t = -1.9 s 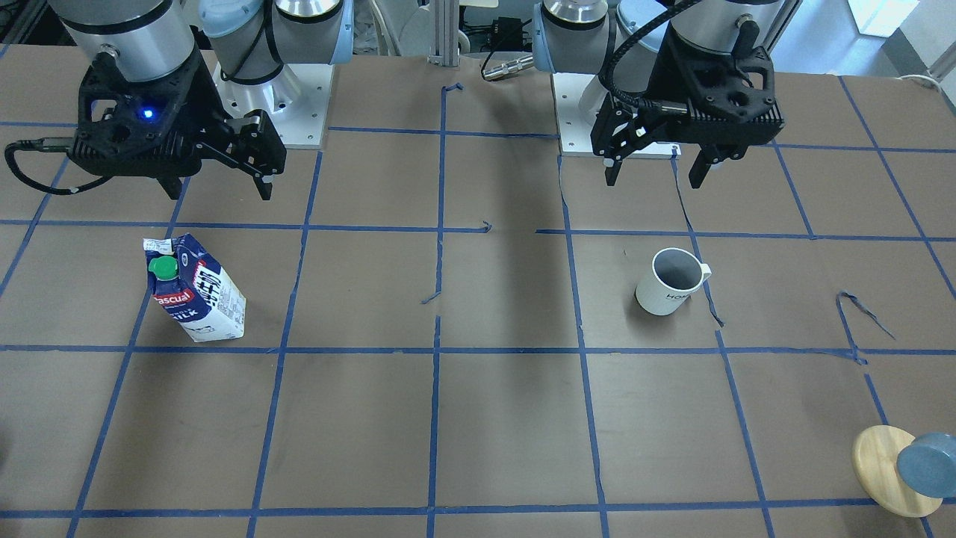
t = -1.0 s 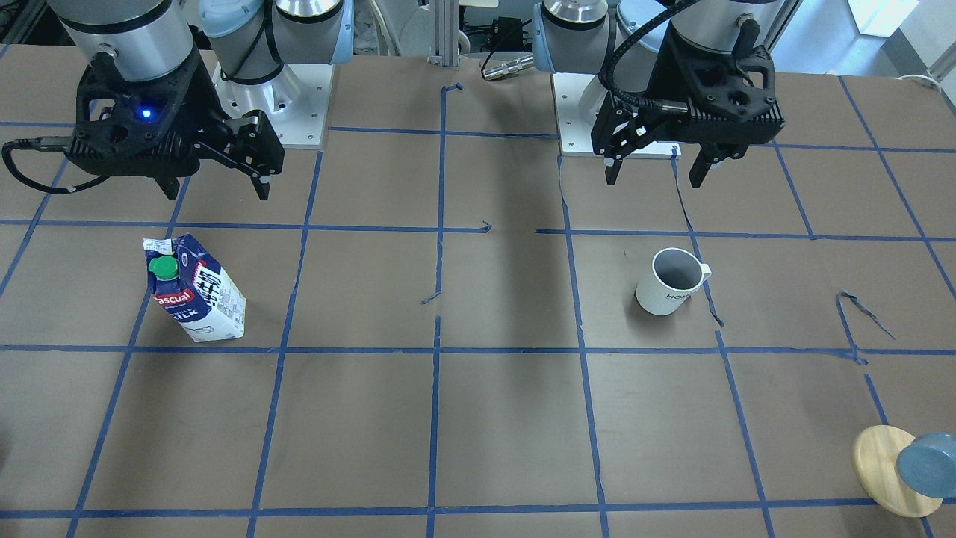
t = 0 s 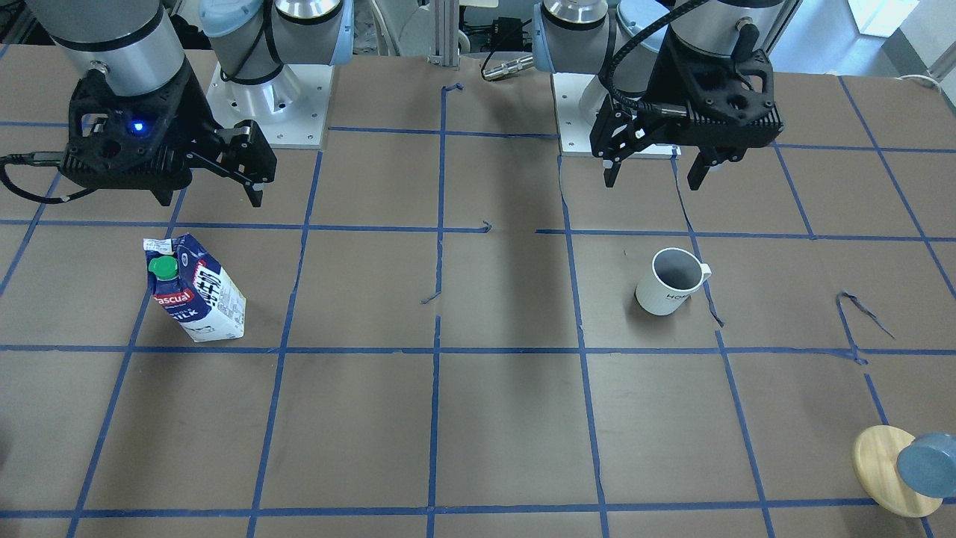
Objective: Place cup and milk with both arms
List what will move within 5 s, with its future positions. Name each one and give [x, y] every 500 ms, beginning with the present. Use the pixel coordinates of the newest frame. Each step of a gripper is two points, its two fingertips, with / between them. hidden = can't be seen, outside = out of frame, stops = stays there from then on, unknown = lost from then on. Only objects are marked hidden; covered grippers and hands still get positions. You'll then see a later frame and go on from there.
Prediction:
blue and white milk carton: [196, 290] [196, 290] [196, 290] [196, 290] [196, 290] [196, 290] [196, 290] [194, 291] [205, 289] [250, 281] [294, 274]
robot's left gripper: [687, 186]/[610, 183] [687, 187]/[610, 185] [687, 186]/[611, 184] [687, 186]/[611, 184] [709, 196]/[634, 194] [731, 248]/[667, 244] [690, 286]/[636, 279] [675, 284]/[625, 277] [686, 282]/[633, 277] [676, 266]/[627, 270] [651, 266]/[636, 267]
robot's right gripper: [255, 202]/[175, 202] [257, 202]/[176, 201] [257, 202]/[177, 201] [253, 204]/[172, 205] [221, 245]/[146, 248] [204, 278]/[137, 283] [219, 278]/[156, 285] [215, 278]/[168, 285] [191, 276]/[169, 279] [205, 263]/[184, 266] [294, 249]/[275, 250]

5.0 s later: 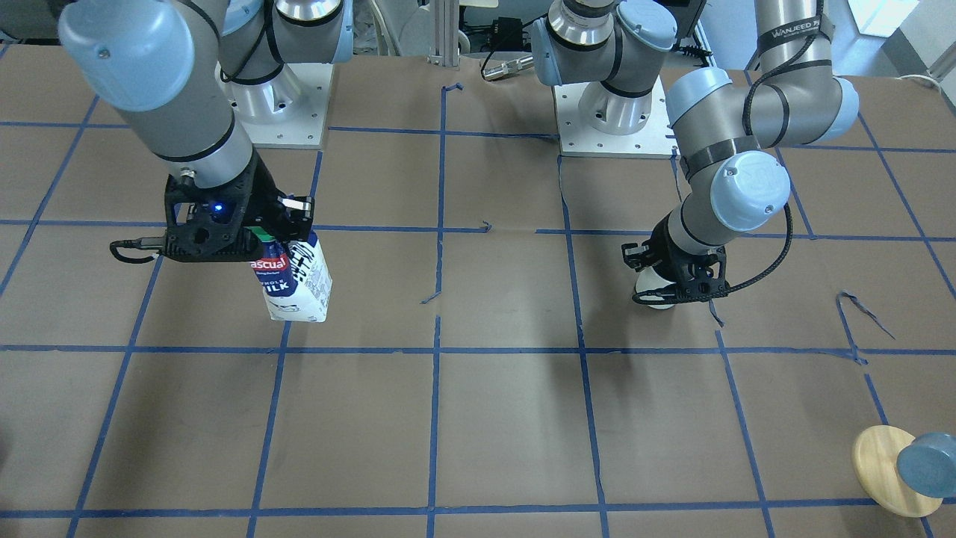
blue and white milk carton: [291, 273] [333, 277] [375, 280] [406, 284] [407, 288] [400, 294] [376, 303] [352, 311] [340, 331] [339, 358] [338, 387]
white mug: [665, 279] [635, 295] [606, 310] [584, 323] [582, 329] [564, 347] [509, 391] [455, 436] [430, 456] stops
robot's left gripper: [652, 265]/[634, 267] [646, 277]/[644, 277] [581, 290]/[579, 290] [570, 308]/[568, 309] [572, 314]/[570, 315] [557, 328]/[555, 329] [497, 366]/[495, 367] [441, 440]/[438, 441] [423, 436]/[409, 437] [529, 390]/[457, 391] [654, 248]/[585, 236]
robot's right gripper: [290, 250]/[270, 250] [356, 252]/[338, 251] [404, 251]/[387, 250] [413, 261]/[397, 261] [415, 266]/[399, 267] [413, 270]/[397, 270] [388, 281]/[370, 281] [347, 290]/[329, 290] [337, 293]/[319, 293] [332, 297]/[314, 297] [339, 358]/[319, 359]

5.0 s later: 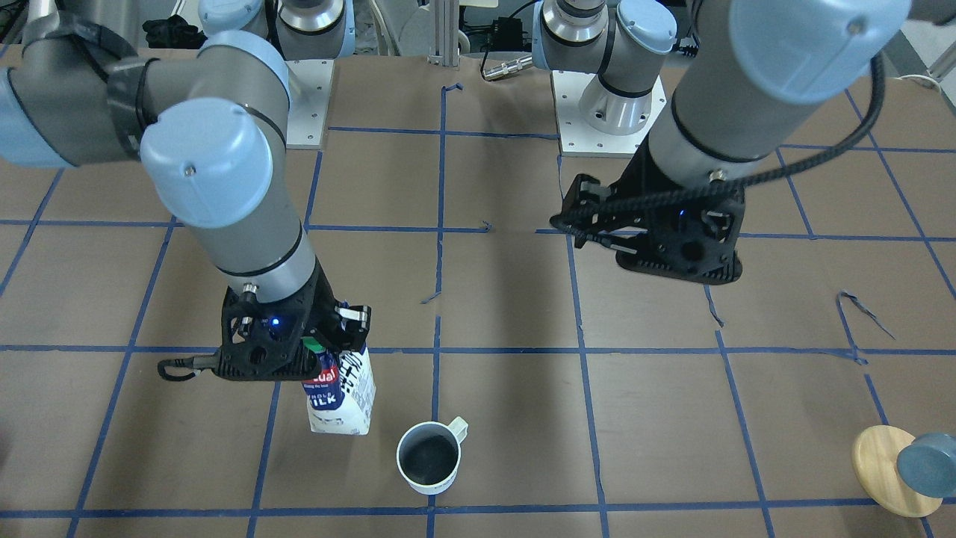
blue and white milk carton: [338, 384] [341, 423] [345, 459] stops
robot's left gripper: [648, 255]/[580, 244] [694, 174]/[617, 160] [687, 167]/[615, 156] [699, 169]/[626, 160] [708, 169]/[633, 160] stops
robot's right gripper: [337, 351]/[318, 352] [350, 447]/[329, 448] [354, 445]/[334, 446] [358, 437]/[332, 439] [381, 432]/[308, 437] [337, 366]/[250, 372] [257, 234]/[168, 244] [267, 223]/[183, 232] stops

